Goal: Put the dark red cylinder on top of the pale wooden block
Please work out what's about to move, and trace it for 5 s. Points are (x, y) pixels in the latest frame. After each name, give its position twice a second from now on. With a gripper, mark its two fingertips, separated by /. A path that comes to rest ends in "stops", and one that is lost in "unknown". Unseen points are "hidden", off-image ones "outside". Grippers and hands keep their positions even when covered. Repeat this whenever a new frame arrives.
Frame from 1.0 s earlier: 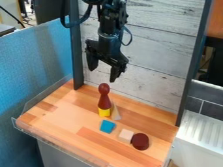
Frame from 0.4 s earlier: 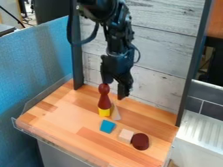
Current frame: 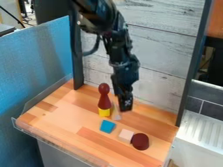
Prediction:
dark red cylinder: (140, 142) (140, 142) (140, 142) (140, 142) (140, 142) (140, 142) (140, 143) (138, 142) (137, 129) (129, 130) (126, 132)
black robot gripper: (119, 96)/(126, 111) (136, 109)/(129, 124) (144, 124)/(131, 142) (148, 127)/(135, 146) (148, 131)/(136, 149) (148, 135)/(138, 153) (145, 138)/(138, 154) (143, 139)/(137, 152) (140, 126)/(135, 139) (133, 128)/(128, 140) (129, 130)/(125, 143)

